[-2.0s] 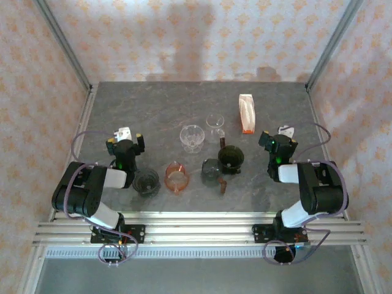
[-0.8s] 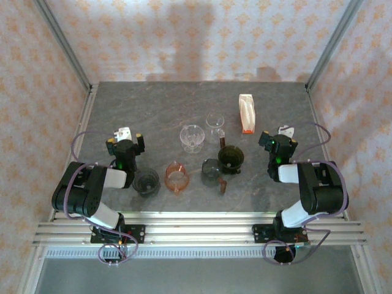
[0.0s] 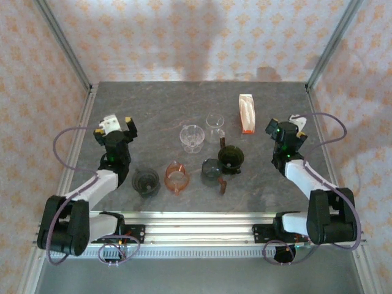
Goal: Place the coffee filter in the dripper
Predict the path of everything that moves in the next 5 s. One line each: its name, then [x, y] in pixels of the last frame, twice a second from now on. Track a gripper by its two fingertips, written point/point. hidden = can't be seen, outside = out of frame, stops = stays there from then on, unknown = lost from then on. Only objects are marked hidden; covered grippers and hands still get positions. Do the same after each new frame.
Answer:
orange glass pitcher: [176, 178] [176, 178] [176, 178] [176, 178] [176, 178] [175, 178] [173, 178] [173, 176] [173, 169] [173, 161] [173, 159]
grey glass server with wooden handle: [213, 174] [213, 174] [213, 174] [213, 174] [211, 174] [203, 179] stops
robot's left gripper: [102, 127]/[125, 119] [88, 138]/[97, 118] [111, 141]/[122, 123] [125, 161]/[140, 148] [128, 165]/[142, 152] [129, 165]/[143, 152] [124, 159]/[140, 147] [117, 153]/[135, 141] [117, 155]/[135, 143] stops
robot's right gripper: [278, 122]/[298, 132] [276, 123]/[292, 138] [240, 135]/[259, 144] [210, 163]/[230, 163] [204, 167]/[222, 166] [190, 177]/[208, 173] [172, 181]/[184, 174] [160, 207]/[167, 202] [168, 195]/[173, 190] [169, 177]/[176, 172] [156, 177]/[165, 172]

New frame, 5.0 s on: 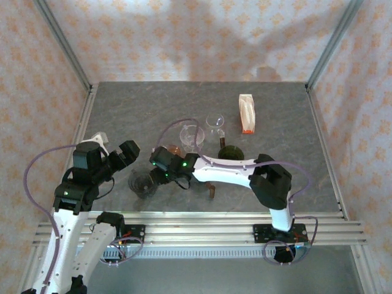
smoky grey dripper: [143, 183] [142, 183] [143, 183] [145, 183] [183, 166] [198, 169] [198, 170] stops
robot's left gripper: [118, 157]/[135, 145] [118, 157]/[136, 146] [112, 158]/[130, 146] [108, 158]/[127, 145] [146, 159]/[163, 152] stops
robot's right gripper: [156, 177]/[165, 172] [149, 175]/[159, 171] [152, 179]/[156, 178] [157, 176]/[157, 176] [200, 163]/[200, 163] [210, 164]/[210, 164] [210, 165]/[210, 165] [209, 165]/[210, 165] [210, 165]/[211, 165] [206, 165]/[219, 165] [202, 163]/[215, 164]

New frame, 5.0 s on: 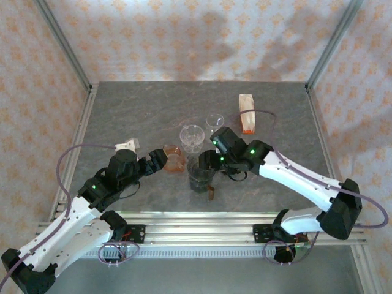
white paper coffee filter: hidden hidden hidden hidden hidden hidden [248, 114] [248, 114] [249, 114] [254, 113] [250, 125]
robot's right gripper: [202, 163]/[215, 164] [200, 164]/[213, 165] [201, 163]/[216, 163] [237, 124]/[252, 127] [249, 110]/[256, 111] [246, 106]/[252, 107] [245, 105]/[250, 106] [247, 106]/[248, 106] [248, 105]/[248, 105] [256, 101]/[256, 101] [247, 116]/[247, 116]

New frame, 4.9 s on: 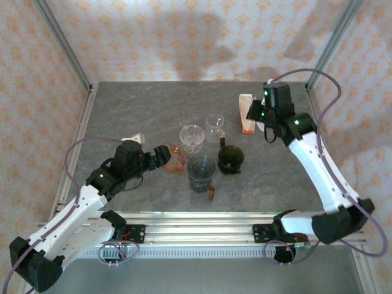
white paper coffee filter: [259, 116] [214, 157] [208, 166] [206, 166] [202, 167] stops
robot's left gripper: [150, 158]/[168, 151] [150, 158]/[167, 151] [153, 159]/[170, 152] [158, 160]/[174, 153] [158, 161]/[174, 155] [163, 163]/[178, 158] [175, 169]/[188, 169] stops
robot's right gripper: [255, 107]/[255, 107] [218, 155]/[218, 155] [212, 155]/[212, 155] [199, 155]/[199, 155] [193, 163]/[195, 162] [193, 161]/[207, 158] [211, 156]/[220, 154] [212, 159]/[215, 158] [207, 162]/[221, 159] [202, 167]/[218, 163] [202, 170]/[217, 165]

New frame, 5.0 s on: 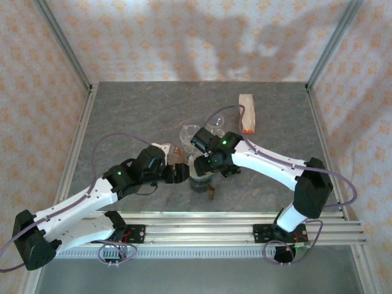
robot's left gripper: [174, 170]/[188, 170] [174, 167]/[191, 166] [175, 167]/[191, 166] [174, 166]/[188, 165] [175, 167]/[187, 166] [175, 167]/[187, 166] [175, 168]/[188, 166] [174, 168]/[188, 166] [172, 167]/[189, 165] [163, 159]/[178, 157] [154, 156]/[165, 152]
robot's right gripper: [202, 170]/[217, 165] [201, 171]/[217, 166] [201, 171]/[217, 166] [201, 171]/[217, 166] [201, 170]/[217, 166] [202, 162]/[219, 158] [210, 160]/[225, 157] [213, 160]/[228, 158] [212, 160]/[230, 157] [219, 153]/[235, 151] [233, 167]/[247, 167]

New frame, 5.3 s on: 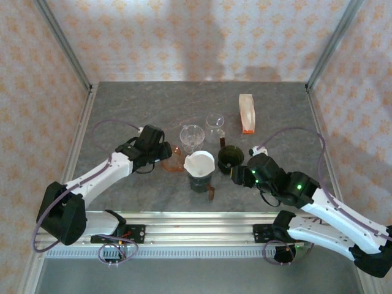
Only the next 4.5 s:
smoky grey dripper: [201, 169] [201, 169] [201, 169] [201, 169] [199, 167] [198, 165] [197, 163] [196, 162] [195, 161] [193, 158]
orange glass pitcher: [172, 159] [168, 163] [165, 167] [161, 172] [157, 179] [157, 180] stops
grey glass server with wooden handle: [200, 180] [200, 180] [200, 180] [200, 180] [199, 178] [198, 177] [197, 176] [196, 174] [196, 173] [194, 171]
white paper coffee filter: [200, 164] [200, 164] [200, 164] [199, 163] [198, 161] [196, 160] [195, 158] [195, 156] [194, 155] [192, 153]
robot's left gripper: [157, 152]/[167, 150] [158, 155]/[163, 153] [156, 159]/[156, 159] [146, 171]/[146, 171] [143, 178]/[143, 178] stops
robot's right gripper: [235, 171]/[249, 171] [237, 176]/[251, 176] [230, 183]/[244, 182] [215, 194]/[226, 191] [210, 193]/[218, 190] [208, 192]/[218, 188] [206, 187]/[213, 183] [204, 182]/[210, 178] [206, 181]/[212, 178] [202, 179]/[207, 176]

